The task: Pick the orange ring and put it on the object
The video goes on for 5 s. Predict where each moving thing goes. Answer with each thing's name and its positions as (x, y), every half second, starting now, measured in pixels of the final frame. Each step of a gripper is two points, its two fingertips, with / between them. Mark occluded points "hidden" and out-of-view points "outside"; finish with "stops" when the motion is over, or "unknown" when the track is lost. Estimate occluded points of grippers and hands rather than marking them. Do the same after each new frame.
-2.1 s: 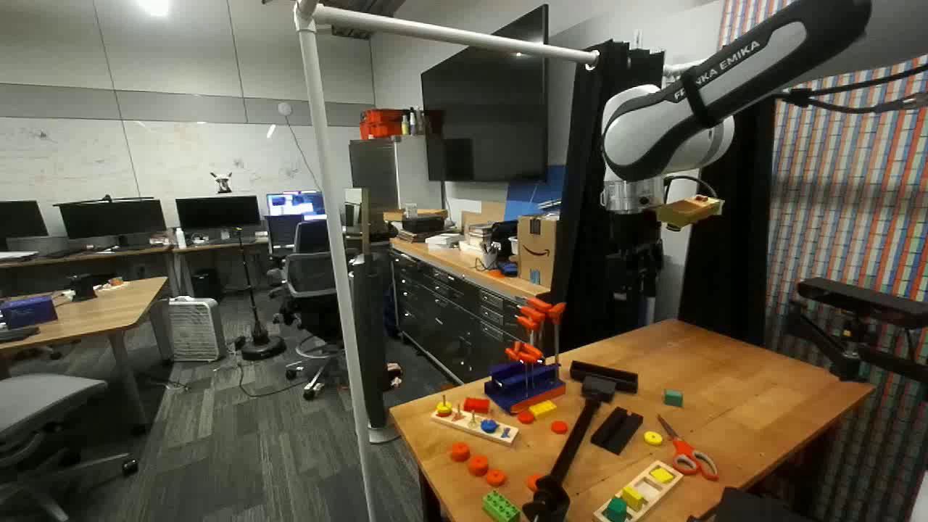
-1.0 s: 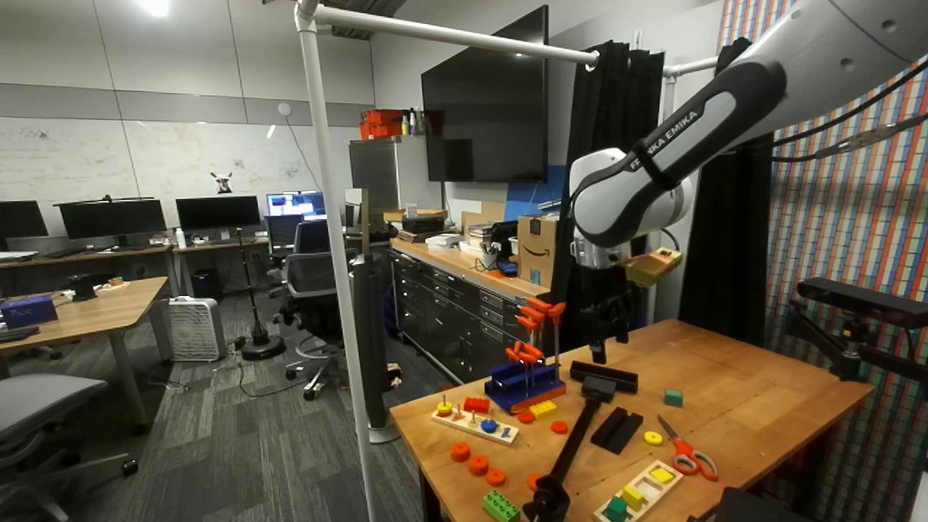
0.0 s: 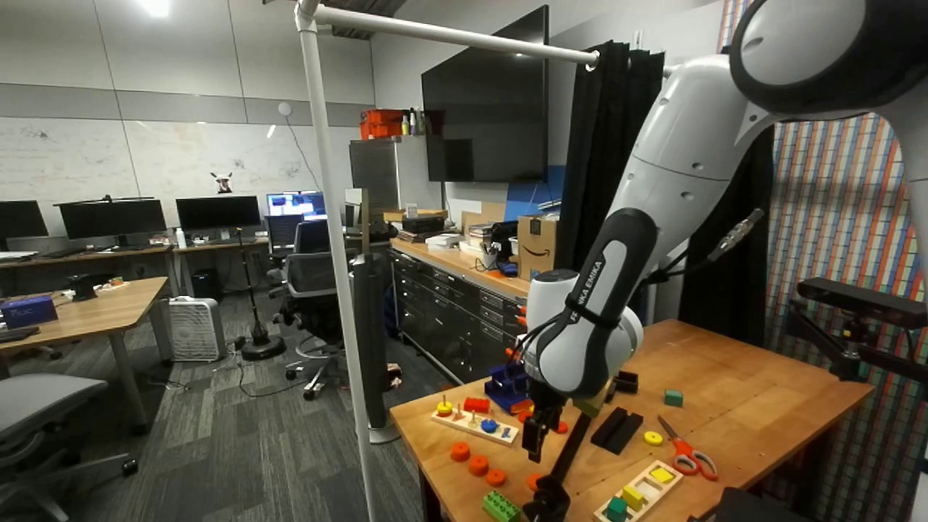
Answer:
orange ring: (478, 463) (478, 463) (478, 463) (478, 463) (478, 463) (478, 463) (478, 463) (478, 463) (480, 459) (481, 455) (482, 442)
gripper: (552, 428)/(535, 458) (520, 428)/(502, 457) (502, 435)/(483, 461) (494, 441)/(473, 464) (496, 448)/(474, 470) (493, 448)/(472, 470) (490, 447)/(469, 469) (489, 449)/(470, 469) (484, 456)/(474, 466) (486, 453)/(476, 464) (487, 438)/(477, 449)

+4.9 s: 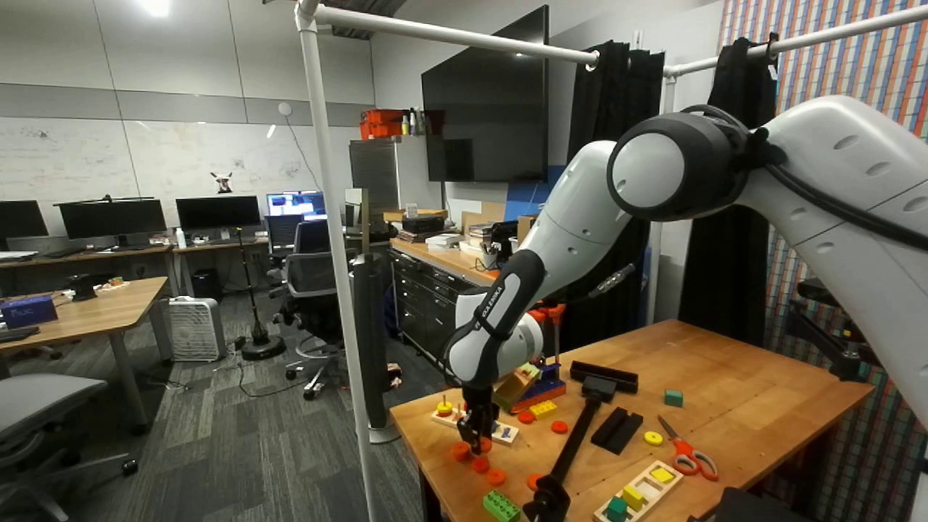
orange ring: (481, 445) (487, 424) (493, 416) (501, 417) (509, 418) (506, 420) (507, 421) (507, 421) (508, 423) stops
gripper: (486, 441)/(477, 452) (490, 420)/(481, 430) (499, 410)/(489, 420) (510, 409)/(500, 419) (514, 415)/(504, 424) (511, 418)/(500, 427) (510, 420)/(499, 428) (512, 419)/(501, 427) (512, 422)/(501, 429) (513, 427)/(502, 434) (519, 422)/(497, 435)

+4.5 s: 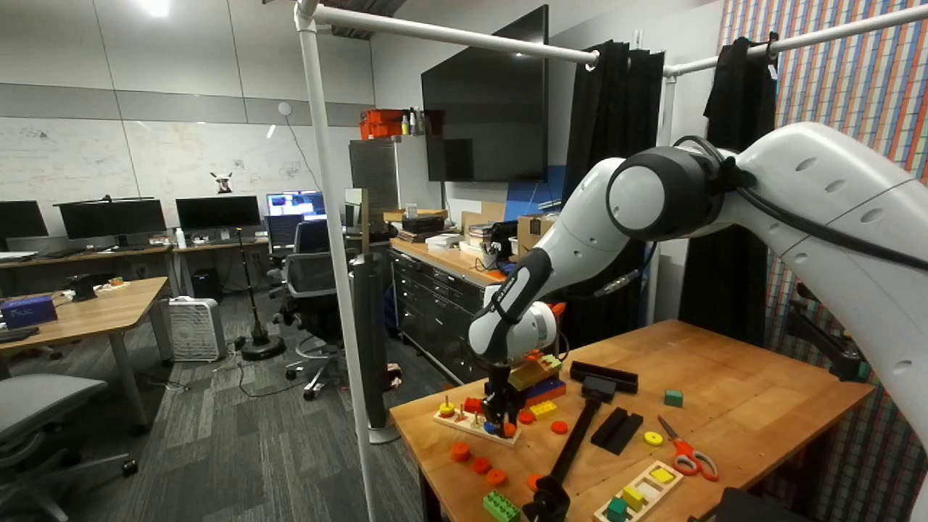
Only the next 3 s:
gripper: (513, 427)/(502, 434) (519, 423)/(498, 436) (519, 390)/(494, 407) (538, 346)/(510, 366) (587, 323)/(557, 344) (642, 318)/(610, 339) (644, 322)/(619, 339)

